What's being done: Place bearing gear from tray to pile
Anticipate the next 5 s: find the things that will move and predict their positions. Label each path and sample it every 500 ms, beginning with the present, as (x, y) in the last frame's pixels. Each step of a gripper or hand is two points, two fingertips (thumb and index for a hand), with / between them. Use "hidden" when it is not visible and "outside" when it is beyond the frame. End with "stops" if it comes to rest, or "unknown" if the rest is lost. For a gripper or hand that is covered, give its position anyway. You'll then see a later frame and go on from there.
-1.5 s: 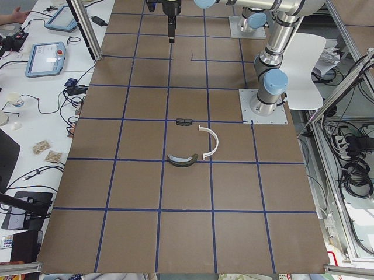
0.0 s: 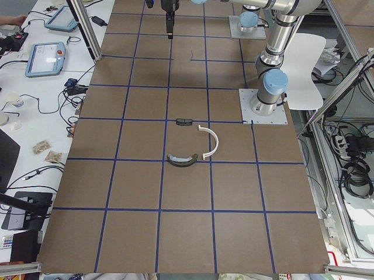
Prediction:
human hand: (23, 16)/(27, 17) (23, 16)/(27, 17) (23, 16)/(26, 17) (23, 16)/(26, 17) (23, 16)/(26, 17) (23, 16)/(26, 18) (21, 20)/(24, 22) (20, 23)/(23, 25) (19, 24)/(22, 26) (19, 24)/(22, 26) (21, 20)/(24, 22)
robot's right gripper: outside outside outside outside outside outside outside outside (169, 4)/(168, 1) (173, 28)/(172, 25) (176, 53)/(176, 50)

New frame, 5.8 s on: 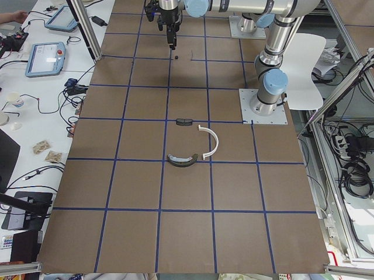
small black bearing gear: (176, 57) (176, 57) (176, 57) hidden hidden hidden (172, 62) (164, 74) (160, 91) (170, 125) (174, 132)
human hand: (23, 13)/(28, 14) (17, 24)/(21, 27) (17, 26)/(21, 29) stops
robot's left gripper: (172, 48)/(173, 36) (167, 47)/(167, 35) (168, 50)/(167, 40) (173, 59)/(172, 49) (177, 62)/(176, 53) (176, 60)/(176, 55) (174, 58)/(174, 56) (163, 65)/(163, 62) (158, 96)/(158, 93) (170, 129)/(171, 125) (175, 136)/(176, 132)
robot's right gripper: (175, 50)/(174, 43) (167, 19)/(167, 11) outside outside outside outside outside outside outside outside (172, 1)/outside

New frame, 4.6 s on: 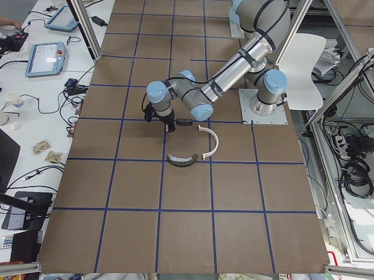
small black bearing gear: (172, 129) (175, 132) stops
small black bearing gear: hidden hidden (173, 27) hidden hidden (175, 62) (175, 62) (175, 62) (175, 61) (172, 65) (166, 71)
robot's left gripper: (172, 131)/(172, 127) (175, 137)/(175, 132) (169, 139)/(171, 124) (151, 116)/(154, 101) (151, 86)/(152, 72) (163, 67)/(162, 55) (173, 65)/(173, 55) (176, 64)/(177, 57) (176, 63)/(176, 61) (174, 61)/(174, 60) (168, 64)/(168, 62)
robot's right gripper: outside (172, 5)/(172, 4) (176, 40)/(176, 38) (177, 58)/(178, 56) (174, 47)/(174, 39) (179, 14)/(180, 6) outside stops

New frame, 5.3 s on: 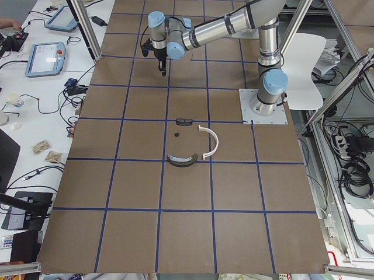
small black bearing gear: (164, 73) (168, 105) (173, 135) stops
robot's left gripper: (164, 75)/(165, 74) (165, 111)/(166, 109) (176, 138)/(176, 136) (176, 142)/(176, 140) (175, 140)/(175, 138) (174, 138)/(174, 136) (172, 137)/(173, 128) (167, 116)/(170, 105) (167, 80)/(170, 69) (170, 43)/(172, 31) (176, 41)/(177, 31)

